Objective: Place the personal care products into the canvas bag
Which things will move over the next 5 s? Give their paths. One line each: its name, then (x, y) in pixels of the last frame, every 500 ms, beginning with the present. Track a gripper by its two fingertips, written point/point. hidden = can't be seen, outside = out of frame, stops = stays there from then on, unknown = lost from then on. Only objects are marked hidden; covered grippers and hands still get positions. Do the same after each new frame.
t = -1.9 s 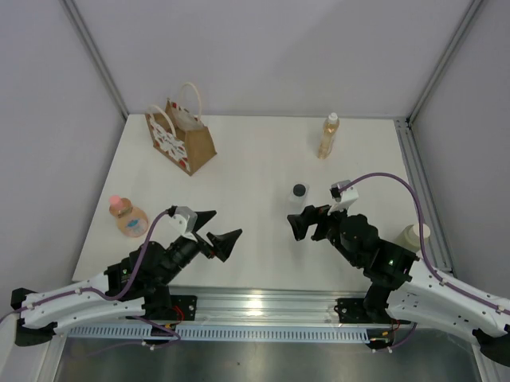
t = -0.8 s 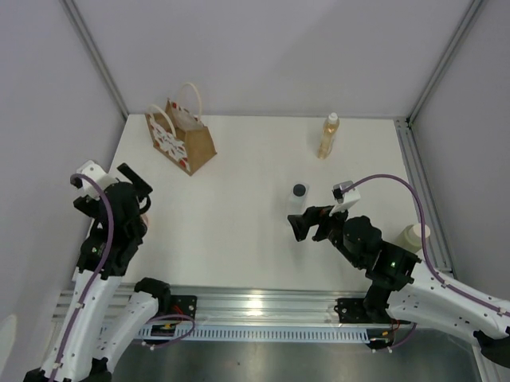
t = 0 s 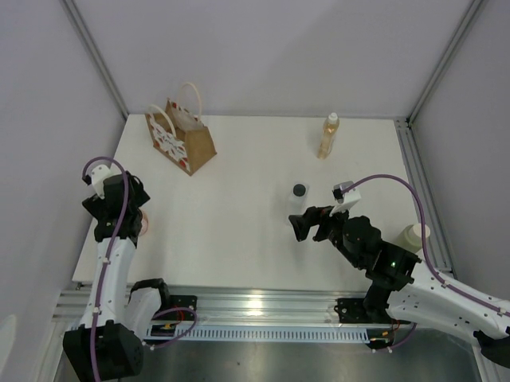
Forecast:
peach bottle with pink cap: (130, 217) (130, 217) (152, 206) (173, 205) (186, 204) (186, 204) (186, 204) (188, 199) (190, 198) (192, 196) (206, 207)
robot's left gripper: (108, 213)/(133, 194) (113, 215)/(136, 198) (137, 205)/(158, 193) (156, 195)/(180, 189) (172, 192)/(197, 188) (167, 202)/(192, 191) (174, 208)/(198, 196) (172, 188)/(195, 180) (179, 192)/(201, 185) (183, 191)/(197, 187) (197, 198)/(213, 196)

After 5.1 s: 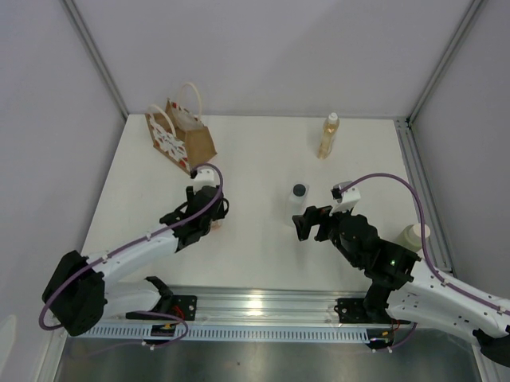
peach bottle with pink cap: (210, 210) (213, 224) (214, 224) (214, 222) hidden hidden hidden hidden hidden hidden hidden
robot's left gripper: (203, 203)/(219, 202) (208, 216)/(224, 218) (208, 215)/(229, 216) (212, 214)/(227, 215) (202, 193)/(218, 194) (180, 117)/(198, 113) (171, 87)/(187, 84) (168, 96)/(183, 94) (171, 104)/(186, 100) (179, 117)/(192, 113) (181, 122)/(194, 118)

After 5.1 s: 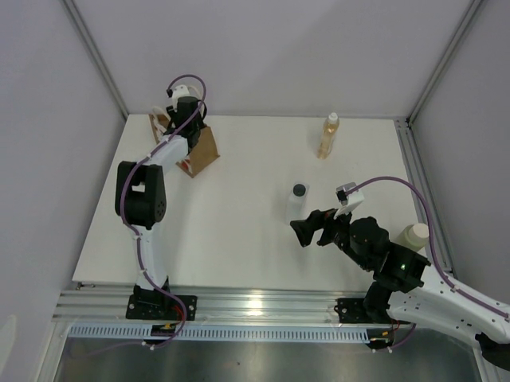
robot's left gripper: (181, 124)/(194, 119) (180, 121)/(197, 115) (188, 110)/(209, 104) (252, 172)/(274, 182) (286, 191)/(306, 208) (292, 186)/(314, 199) (294, 187)/(306, 193) (240, 165)/(254, 167) (202, 121)/(217, 119) (167, 91)/(182, 86) (156, 96)/(169, 91)
robot's right gripper: (292, 221)/(317, 213) (293, 221)/(317, 213) (293, 221)/(317, 212) (297, 217)/(323, 209) (315, 213)/(339, 206) (320, 212)/(344, 205) (321, 211)/(345, 205) (321, 211)/(345, 205) (318, 212)/(343, 205) stops

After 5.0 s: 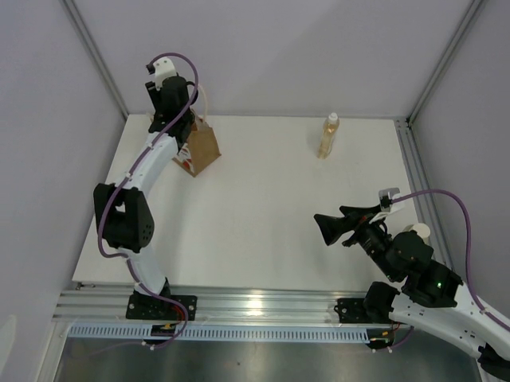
robot's left gripper: (157, 97)/(170, 91) (162, 108)/(174, 103) (169, 120)/(181, 114) (176, 115)/(184, 111) (175, 117)/(189, 111) (196, 117)/(226, 111) (243, 204)/(267, 217) (241, 211)/(265, 226) (220, 203)/(245, 216) stops
robot's right gripper: (316, 214)/(340, 206) (315, 214)/(339, 207) (313, 215)/(337, 207) (313, 215)/(337, 207) (313, 215)/(337, 207) (311, 212)/(336, 206) (326, 178)/(358, 183) (408, 191)/(433, 215) (410, 211)/(432, 235) (413, 222)/(432, 248) (403, 226)/(421, 249)

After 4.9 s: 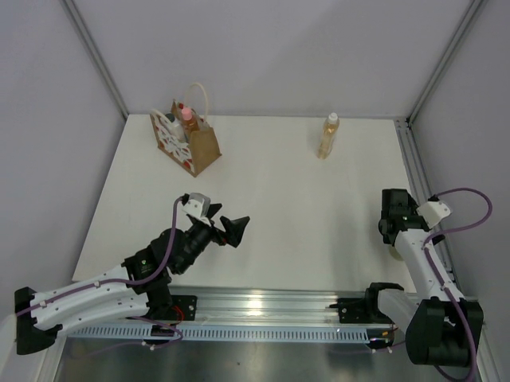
pale green bottle with cream cap: (409, 241) hidden hidden hidden (328, 202) (289, 200) (287, 199) (287, 199) (287, 199) (287, 199) (271, 184)
robot's left gripper: (222, 204)/(248, 216) (219, 202)/(245, 213) (217, 202)/(244, 213) (217, 202)/(244, 212) (219, 202)/(246, 213) (220, 202)/(246, 214) (233, 205)/(257, 220) (265, 197)/(288, 211) (278, 192)/(302, 203) (280, 189)/(303, 198) (275, 187)/(293, 195)
robot's right gripper: (405, 225)/(423, 249) (391, 219)/(408, 234) (354, 203)/(375, 209) (345, 197)/(370, 202) (320, 198)/(340, 198) (276, 201)/(300, 195) (297, 173)/(325, 170) (316, 188)/(343, 185) (316, 194)/(340, 190) stops

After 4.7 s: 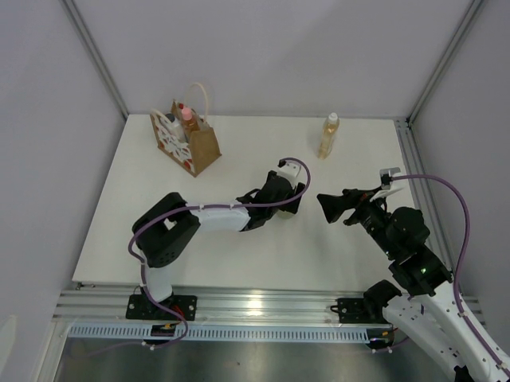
pale green bottle with cream cap: (287, 199) (261, 174) (215, 129) hidden hidden hidden hidden hidden hidden hidden hidden
robot's left gripper: (281, 190)/(299, 197) (257, 171)/(276, 176) (202, 118)/(223, 118) (169, 100)/(191, 96) (170, 106)/(191, 104) (169, 107)/(190, 104) (171, 116)/(191, 113) (175, 126)/(195, 123) (176, 131)/(195, 127) (177, 133)/(196, 129) (177, 135)/(197, 131)

